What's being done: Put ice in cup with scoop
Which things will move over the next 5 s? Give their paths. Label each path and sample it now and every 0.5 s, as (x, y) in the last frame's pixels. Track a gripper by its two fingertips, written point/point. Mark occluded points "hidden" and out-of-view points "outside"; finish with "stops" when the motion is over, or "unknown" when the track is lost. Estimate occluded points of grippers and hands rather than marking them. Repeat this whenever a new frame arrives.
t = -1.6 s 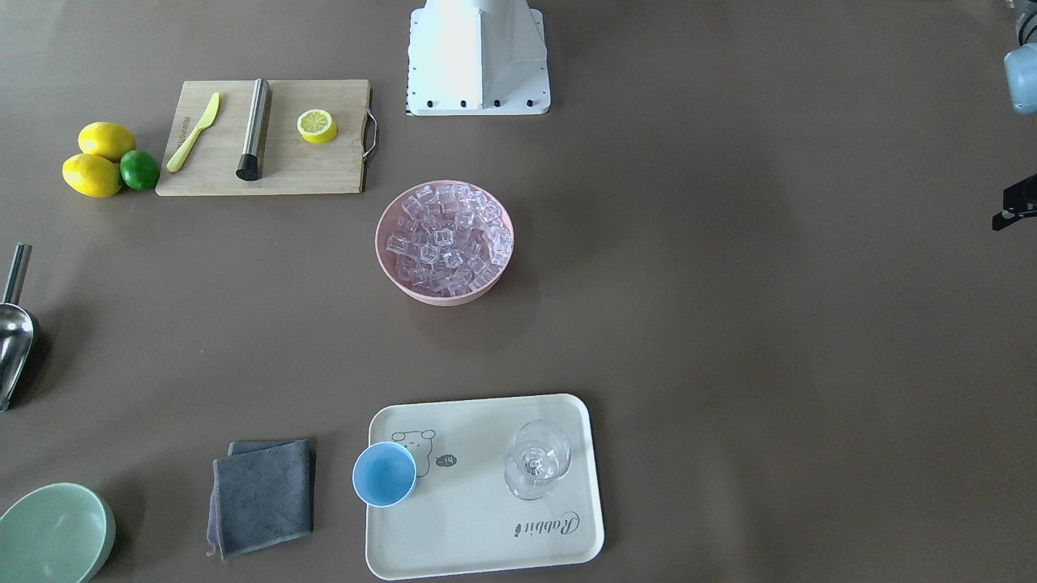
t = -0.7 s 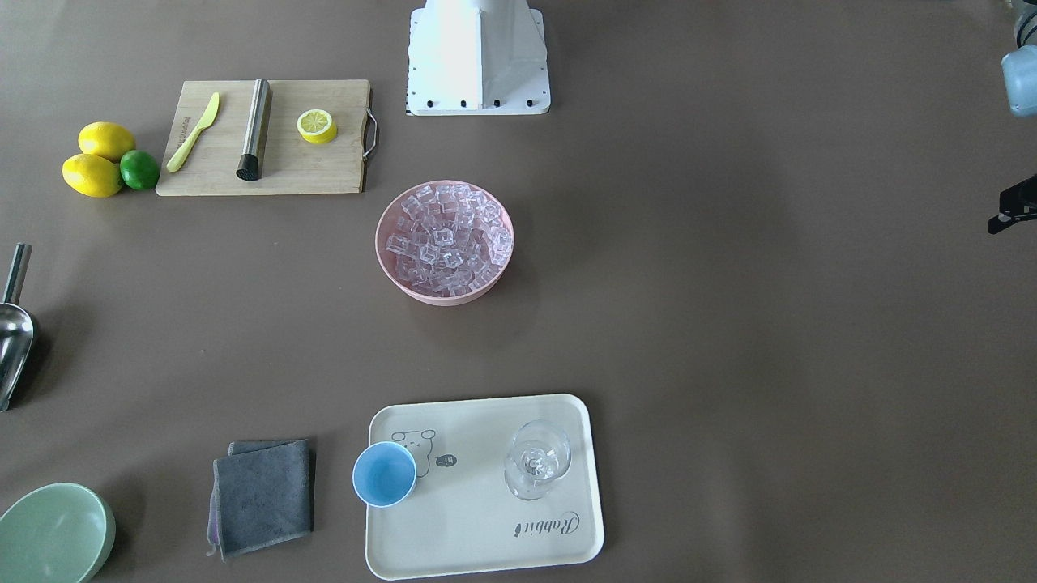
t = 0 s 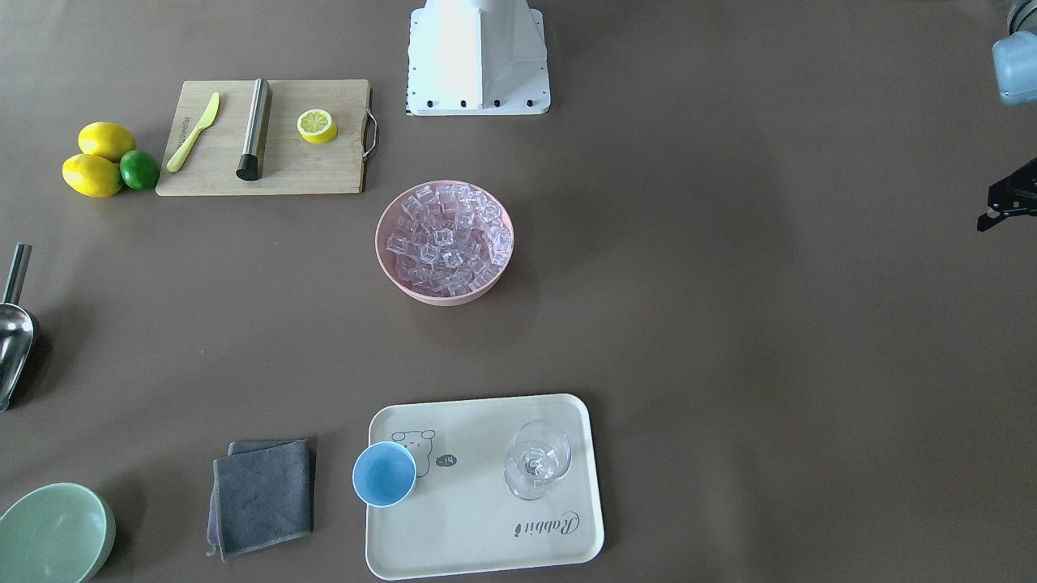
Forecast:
metal scoop: (8, 334) (8, 334) (8, 334) (8, 334) (8, 334) (8, 334) (21, 324) (35, 313) (45, 292) (164, 239) (277, 191)
robot's left gripper: (1014, 254)/(947, 223) (849, 268)/(803, 220) (720, 263)/(696, 209) (640, 287)/(629, 236) (598, 289)/(593, 241) (558, 278)/(554, 230) (542, 280)/(535, 230) (529, 286)/(522, 236) stops
robot's right gripper: outside outside outside (33, 266)/outside (49, 272)/outside (44, 275)/(20, 274) (50, 262)/(36, 263) (56, 239)/(40, 241) (69, 210)/(52, 216) (152, 180)/(138, 190) (209, 147)/(201, 158)

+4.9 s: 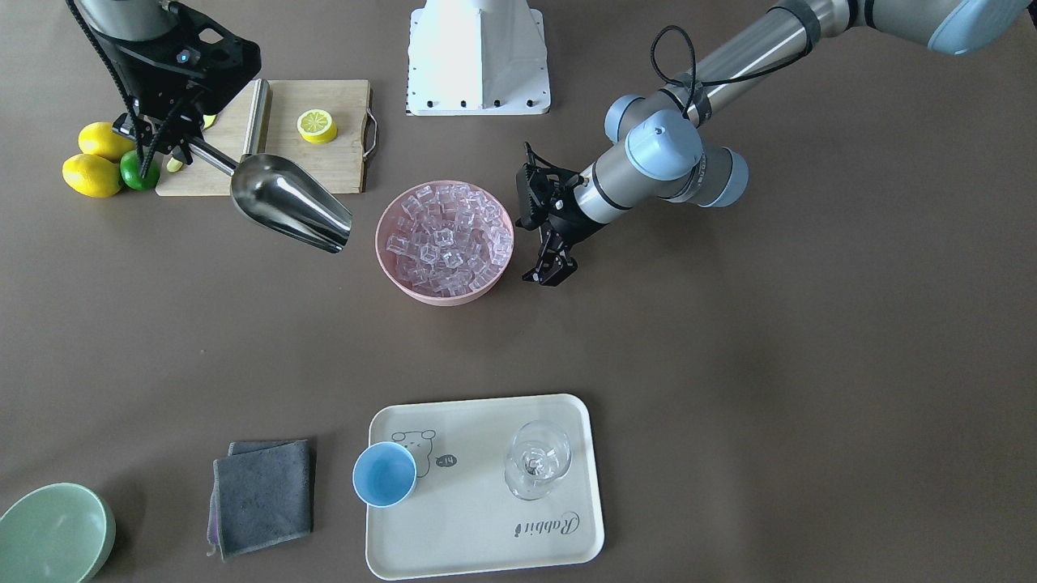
metal scoop: (272, 191) (317, 195) (358, 199) (369, 208) (380, 216) (390, 224) (395, 230) (399, 235) (402, 239) stops
portion of clear ice cubes: (444, 245) (444, 245) (444, 245) (446, 246) (447, 248) (450, 250) (455, 250) (461, 251) stops
clear ice cube: (459, 283) (459, 283) (459, 283) (459, 284) (459, 285) (459, 287) (461, 297) (464, 308) (465, 313) stops
robot's right gripper: (205, 148)/(196, 159) (245, 136)/(239, 148) (276, 151)/(271, 164) (304, 161)/(301, 173) (310, 175)/(307, 187) (321, 188)/(319, 200) (333, 206)/(331, 218) (326, 212)/(323, 223) (335, 222)/(332, 233) (332, 229)/(329, 240) (334, 232)/(330, 242)

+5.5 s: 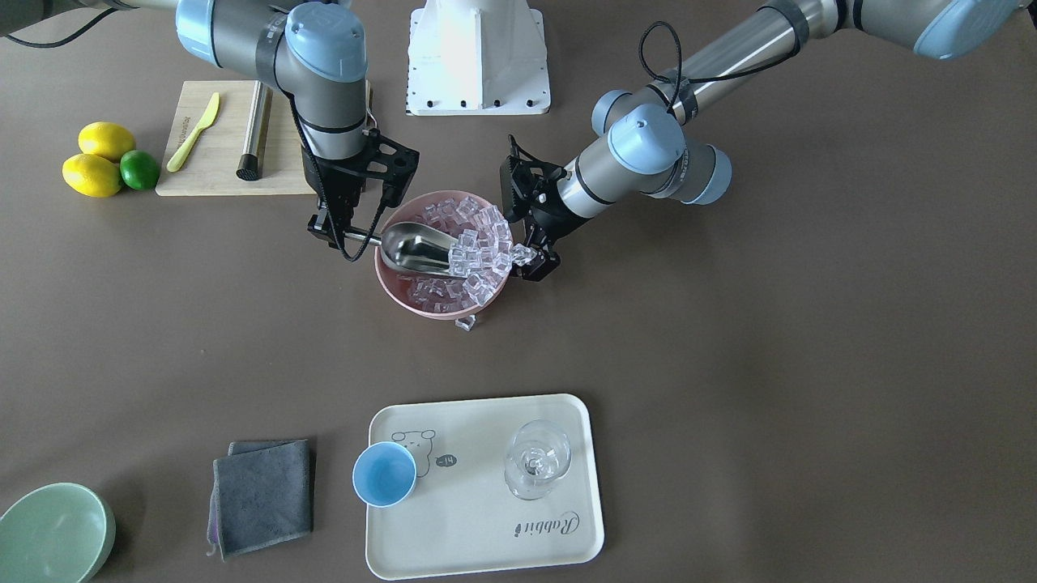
metal scoop: (408, 248) (399, 248) (389, 249) (370, 261) (345, 279) (323, 302) (320, 342) (317, 383) (315, 413) stops
portion of clear ice cubes: (468, 256) (453, 256) (439, 256) (409, 268) (369, 289) (337, 314) (334, 356) (331, 398) (329, 430) (331, 432) (345, 442)
clear ice cube: (523, 254) (532, 281) (541, 308) (544, 319) stops
clear ice cube: (502, 262) (514, 301) (527, 340) (531, 356) stops
robot's left gripper: (508, 277)/(504, 227) (510, 277)/(505, 228) (512, 278)/(507, 228) (512, 277)/(507, 228) (513, 278)/(508, 229) (523, 281)/(517, 232) (557, 270)/(550, 220) (576, 268)/(568, 217) (589, 261)/(568, 211) (703, 275)/(655, 235) (907, 282)/(844, 258)
robot's right gripper: (344, 237)/(339, 247) (342, 237)/(337, 246) (330, 238)/(324, 248) (321, 237)/(314, 247) (311, 235)/(302, 246) (275, 248)/(263, 259) (258, 276)/(244, 286) (269, 308)/(254, 318) (266, 325)/(251, 335) (256, 322)/(241, 332) (253, 323)/(237, 334)

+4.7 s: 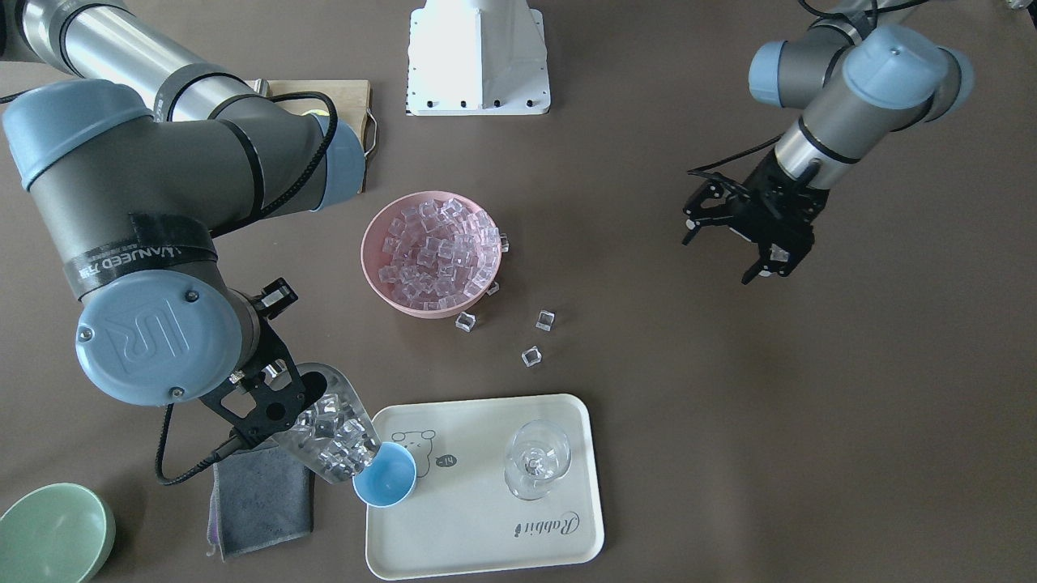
metal scoop: (318, 411) (320, 409) (322, 407) (284, 388) (219, 356) (154, 324) (118, 315) (97, 319) (76, 323) stops
portion of clear ice cubes: (332, 432) (352, 448) (373, 463) (383, 471) (387, 473) stops
robot's left gripper: (774, 287)/(717, 254) (969, 279)/(905, 264) outside/(1022, 255) outside outside outside outside outside outside outside outside
robot's right gripper: (256, 320)/(241, 330) (251, 322)/(236, 333) (253, 318)/(238, 329) (246, 317)/(230, 329) (226, 290)/(211, 301) (123, 234)/(106, 243) (63, 218)/(46, 221) (55, 241)/(40, 241) (94, 245)/(80, 245) (107, 255)/(94, 255) (110, 256)/(96, 256)

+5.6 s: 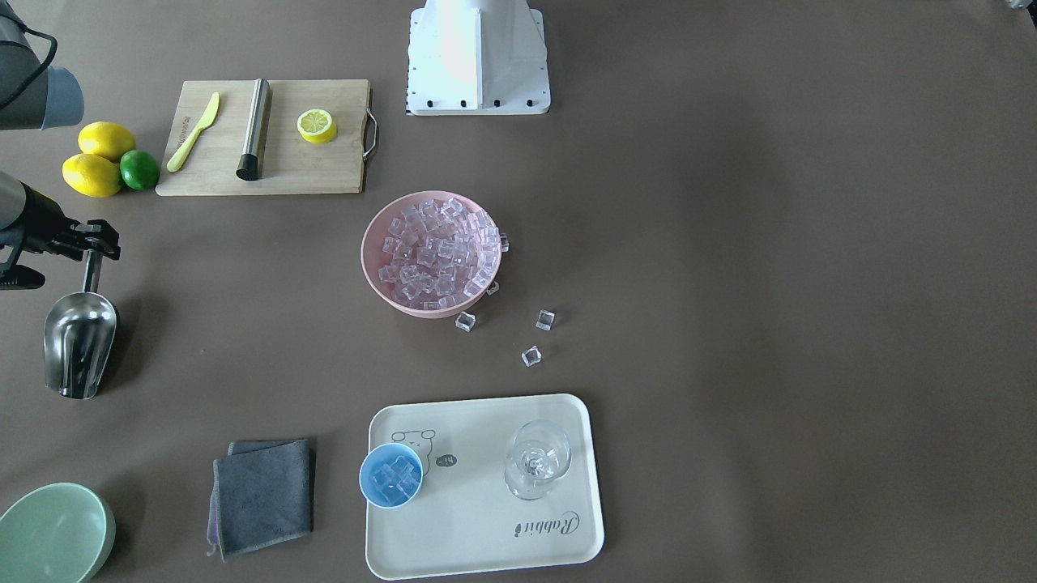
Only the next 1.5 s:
robot's right gripper: (126, 248)/(78, 250) (83, 233)/(20, 236) outside outside

